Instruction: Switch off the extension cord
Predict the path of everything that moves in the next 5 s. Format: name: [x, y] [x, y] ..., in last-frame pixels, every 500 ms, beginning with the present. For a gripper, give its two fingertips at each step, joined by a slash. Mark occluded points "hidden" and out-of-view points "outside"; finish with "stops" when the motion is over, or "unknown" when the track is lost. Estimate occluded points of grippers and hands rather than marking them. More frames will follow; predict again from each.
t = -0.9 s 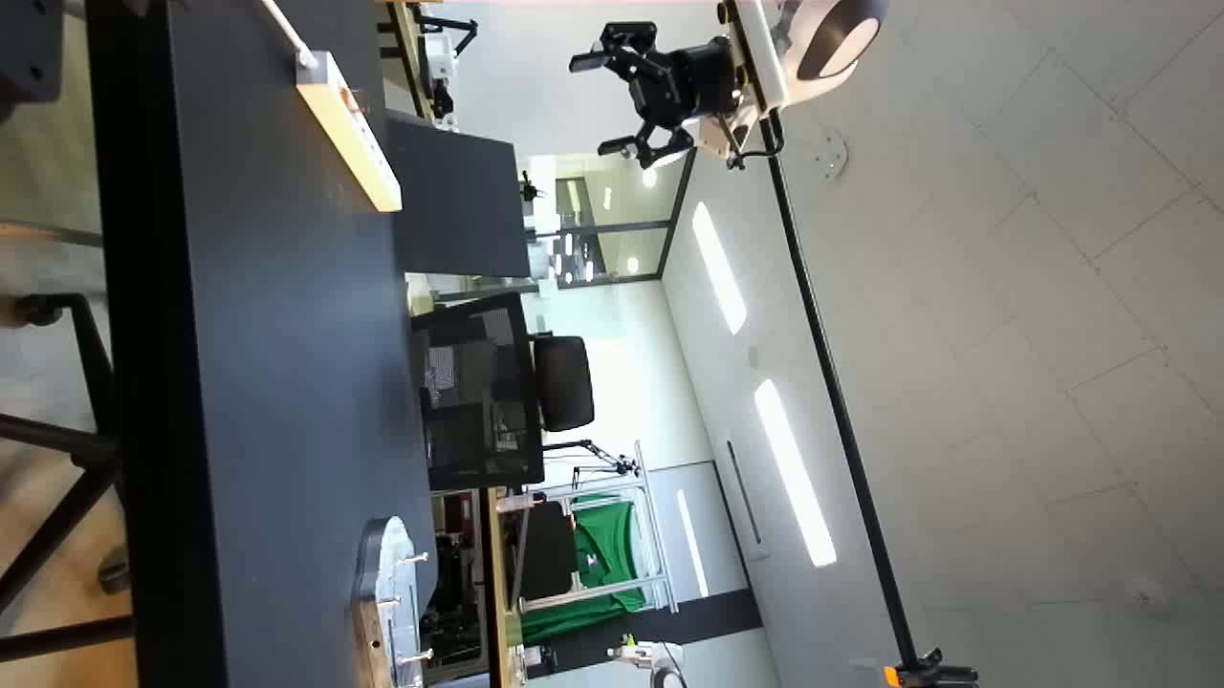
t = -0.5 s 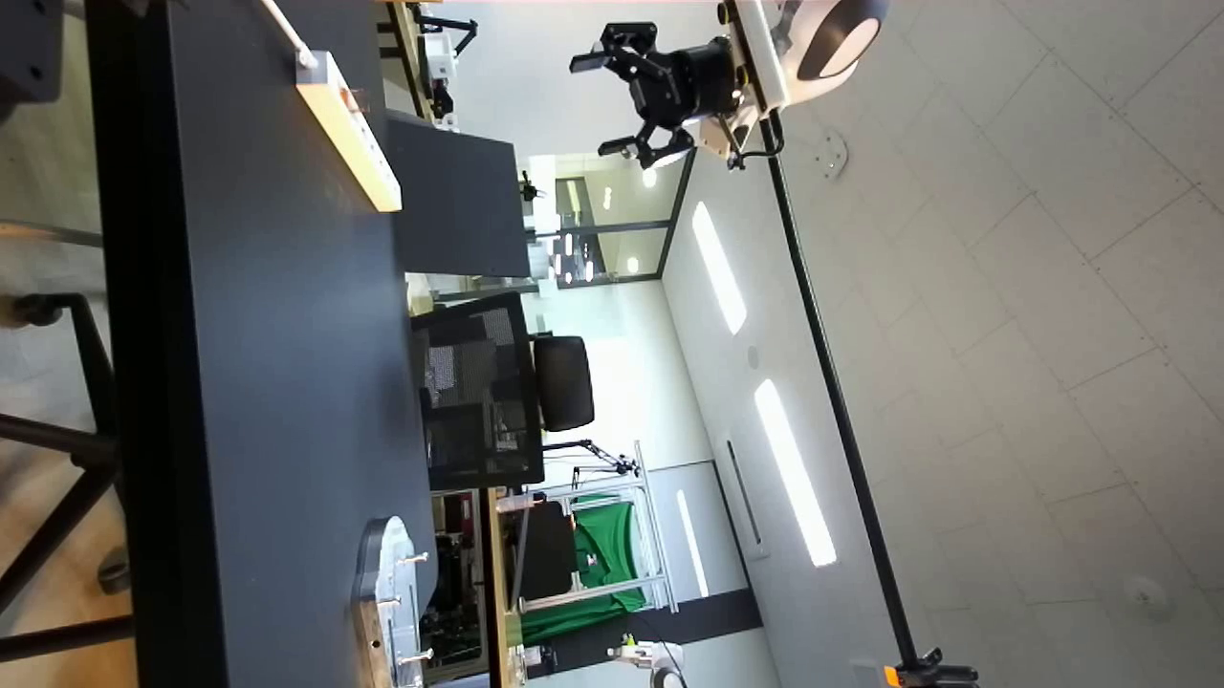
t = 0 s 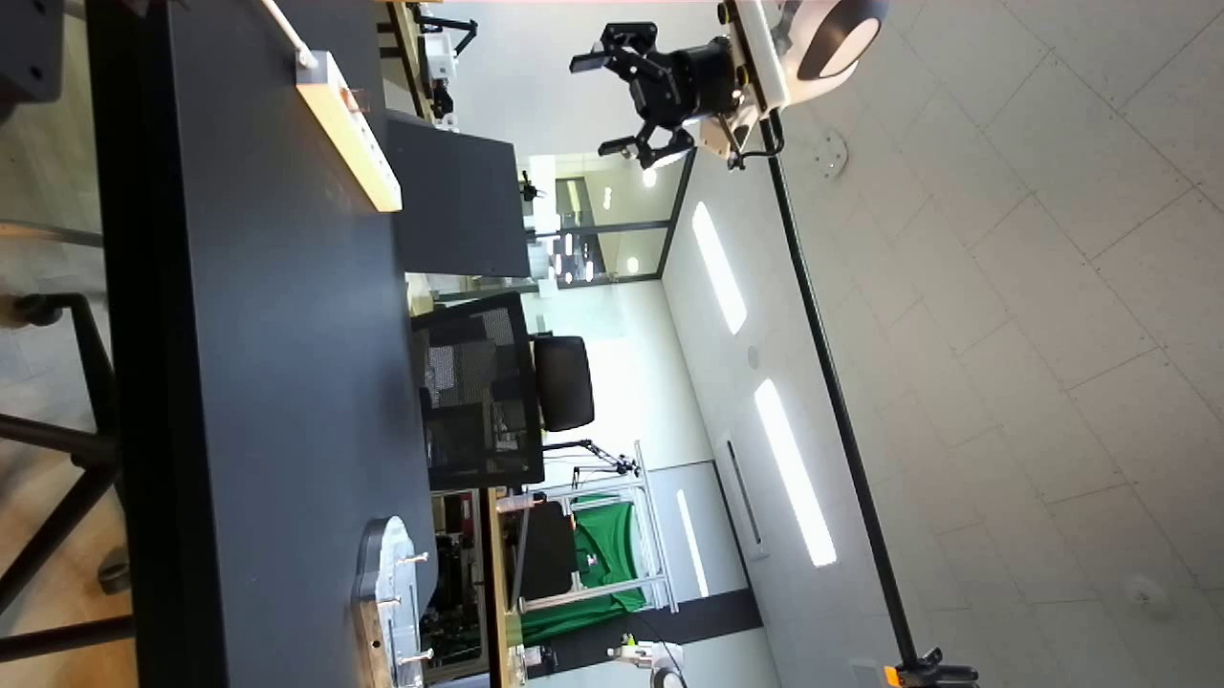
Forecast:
black robot gripper: [570, 65]/[599, 149] [564, 67]/[591, 149] [494, 67]/[506, 107] [431, 68]/[434, 81] [399, 72]/[401, 79] [379, 74]/[381, 81] [361, 75]/[363, 83] [344, 77]/[346, 85] [340, 84]/[342, 92] stops

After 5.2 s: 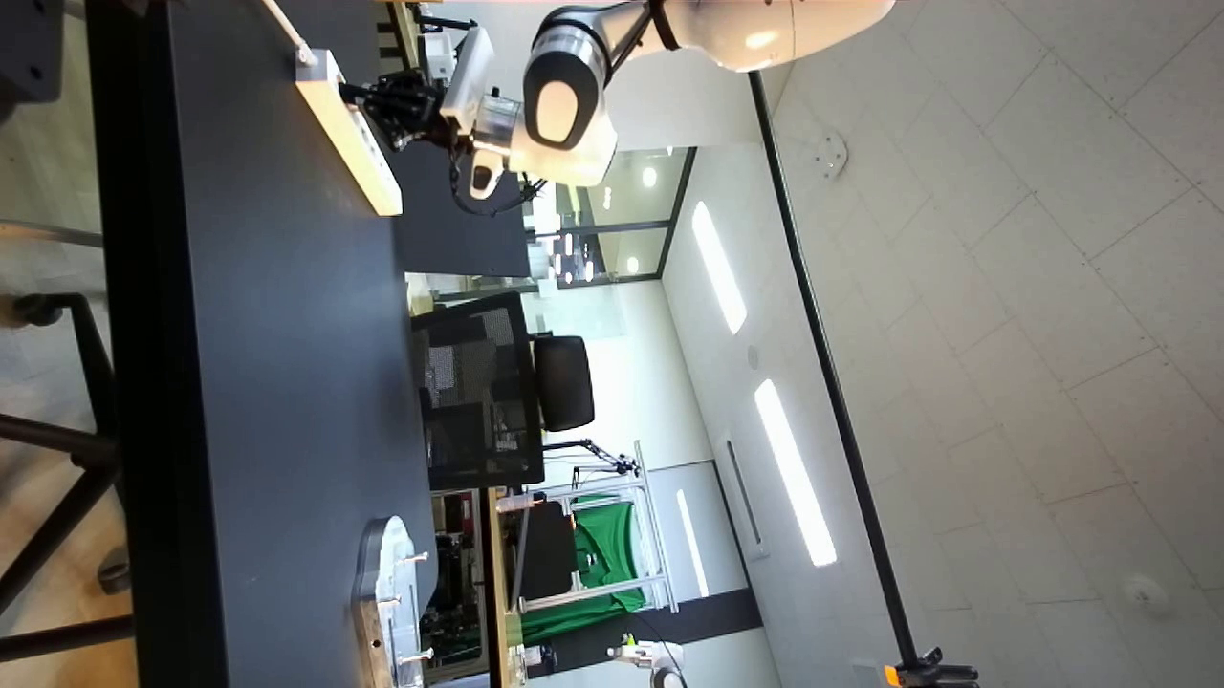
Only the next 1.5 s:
black robot gripper: [340, 88]/[339, 96] [346, 88]/[344, 96] [395, 106]/[393, 116] [400, 99]/[400, 137]

